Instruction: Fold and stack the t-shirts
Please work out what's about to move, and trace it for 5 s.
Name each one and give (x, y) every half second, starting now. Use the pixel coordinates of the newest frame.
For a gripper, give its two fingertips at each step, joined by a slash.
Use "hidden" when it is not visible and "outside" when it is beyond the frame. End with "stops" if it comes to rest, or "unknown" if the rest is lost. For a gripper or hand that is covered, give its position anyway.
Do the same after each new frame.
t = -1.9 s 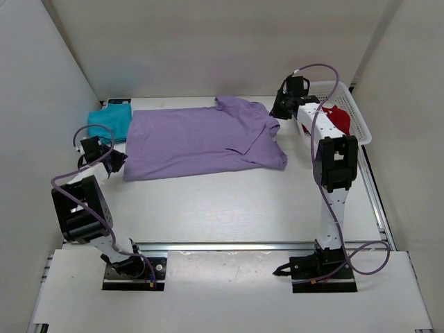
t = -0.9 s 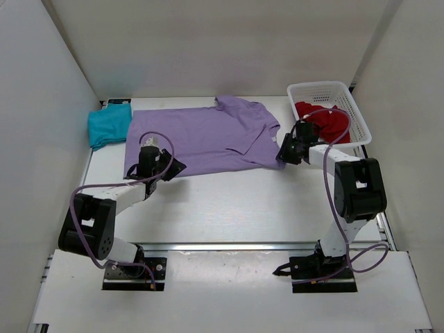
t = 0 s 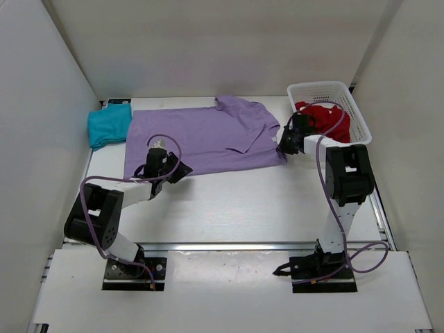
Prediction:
purple t-shirt: (205, 140) (205, 140) (205, 140) (207, 142) (216, 151) (216, 151) (216, 151) (216, 151) (216, 151) (216, 151) (216, 162)
robot's left gripper: (189, 171)/(191, 169) (206, 164)/(208, 162) (216, 172)/(219, 171) (215, 172)/(218, 171) (212, 175)/(214, 174) (209, 176)/(212, 175) (201, 175)/(203, 173) (199, 179)/(202, 177) (202, 179)/(204, 178) (186, 178)/(188, 176) (179, 200)/(183, 197)
robot's right gripper: (278, 149)/(281, 150) (280, 143)/(290, 146) (282, 162)/(291, 165) (285, 169)/(286, 170) (291, 191)/(299, 197) (260, 166)/(263, 167) (254, 169)/(260, 170) (253, 160)/(255, 161) (249, 148)/(253, 149) (250, 180)/(252, 180) (252, 198)/(257, 199)

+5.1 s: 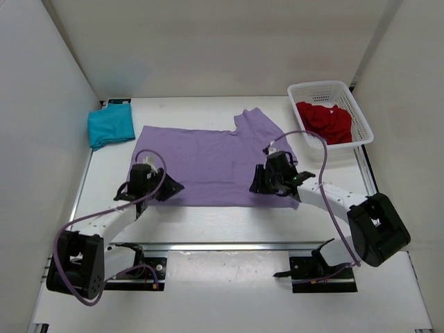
robot's left gripper: (179, 189)/(183, 186) (159, 139)/(160, 138) (139, 124)/(143, 121) (142, 130)/(147, 127) (145, 129)/(145, 129) (149, 131)/(149, 131) (151, 128)/(151, 128) (152, 128)/(152, 128) (153, 131)/(153, 131) (148, 130)/(148, 130) (141, 131)/(141, 131)
robot's right gripper: (250, 189)/(256, 189) (252, 142)/(253, 142) (234, 161)/(236, 161) (235, 159)/(237, 159) (244, 138)/(249, 139) (257, 109)/(264, 111) (261, 113)/(268, 118) (262, 114)/(272, 119) (265, 120)/(268, 121) (265, 120)/(267, 121) (275, 139)/(277, 140)

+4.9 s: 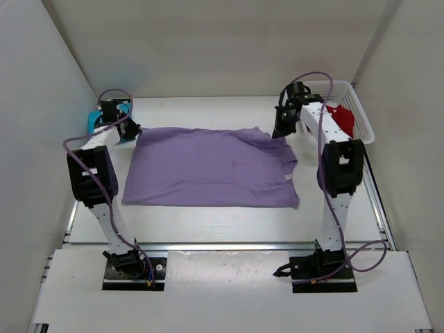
purple t-shirt: (212, 168) (209, 173) (210, 178) stops
robot's left gripper: (141, 131)/(141, 131) (135, 137)/(135, 137) (127, 151)/(127, 151) (124, 162)/(126, 158) (170, 155)/(172, 153) (198, 171)/(199, 170) (205, 175)/(207, 175) (206, 174)/(208, 173) (210, 179)/(211, 179) (229, 191)/(231, 190) (228, 190)/(229, 190)
robot's right gripper: (273, 137)/(275, 137) (281, 149)/(283, 150) (285, 171)/(286, 172) (283, 188)/(289, 190) (264, 165)/(270, 166) (256, 167)/(264, 167) (253, 164)/(255, 164) (239, 185)/(242, 184) (257, 170)/(262, 170) (269, 175)/(275, 176) (273, 197)/(276, 198)

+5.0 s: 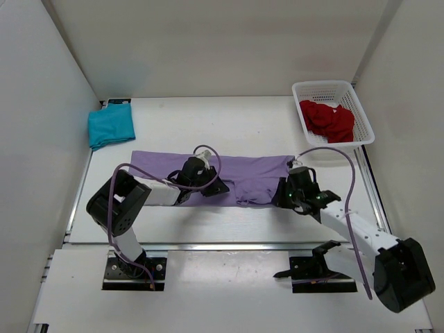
purple t-shirt: (210, 180) (211, 181) (211, 181) (213, 180) (213, 180) (213, 180) (214, 182) (214, 182) (207, 172) (198, 160) (199, 159)
robot's left gripper: (227, 190)/(229, 189) (228, 192)/(230, 191) (228, 196)/(230, 196) (228, 197)/(230, 197) (227, 198)/(229, 198) (218, 180)/(220, 180) (171, 163)/(173, 160) (170, 156)/(171, 153) (204, 175)/(206, 173) (190, 179)/(194, 176) (192, 184)/(195, 182)
robot's right gripper: (272, 200)/(276, 201) (286, 172)/(291, 175) (287, 165)/(291, 167) (289, 147)/(291, 147) (288, 147)/(291, 148) (278, 149)/(280, 150) (278, 188)/(279, 189) (266, 166)/(268, 167) (251, 152)/(252, 152) (229, 118)/(232, 119) (220, 110)/(222, 109)

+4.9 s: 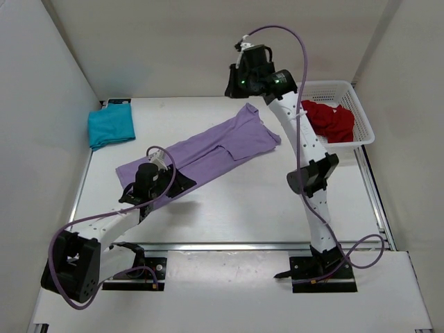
purple t-shirt: (199, 159) (199, 159) (199, 159) (211, 167) (225, 176) (225, 174) (224, 162) (224, 162) (226, 165) (227, 168) (228, 170)
robot's left gripper: (192, 184)/(195, 182) (194, 181)/(197, 179) (192, 179)/(196, 177) (197, 182)/(201, 181) (192, 190)/(198, 188) (190, 191)/(196, 190) (184, 197)/(192, 195) (169, 199)/(178, 196) (183, 208)/(183, 208) (185, 221)/(196, 220) (194, 229)/(194, 229)
robot's right gripper: (225, 95)/(226, 95) (242, 177)/(250, 177) (206, 178)/(211, 179) (242, 181)/(244, 182) (266, 146)/(275, 151) (265, 142)/(266, 143) (247, 108)/(255, 109) (245, 177)/(255, 177) (235, 220)/(240, 220) (252, 224)/(260, 225) (253, 236)/(255, 237)

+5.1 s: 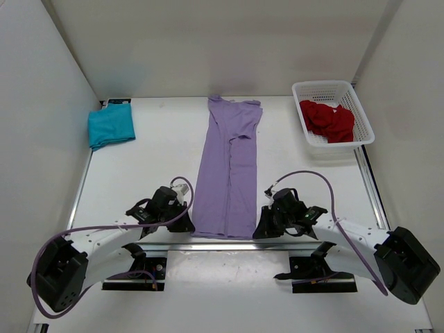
purple t-shirt: (228, 170) (229, 167) (231, 149) stops
robot's left gripper: (194, 229)/(194, 229) (193, 216)/(193, 216) (200, 151)/(200, 151) (197, 148)/(203, 144) (212, 177)/(215, 176) (208, 183)/(211, 181) (202, 181)/(206, 179) (194, 187)/(199, 184) (192, 187)/(198, 184) (197, 185)/(197, 185) (194, 196)/(194, 196)
robot's right gripper: (253, 237)/(254, 237) (257, 218)/(259, 218) (261, 154)/(262, 154) (256, 144)/(263, 147) (240, 152)/(241, 152) (232, 148)/(234, 148) (240, 145)/(241, 145) (227, 160)/(228, 161) (254, 184)/(264, 187) (250, 190)/(252, 191) (250, 207)/(251, 207)

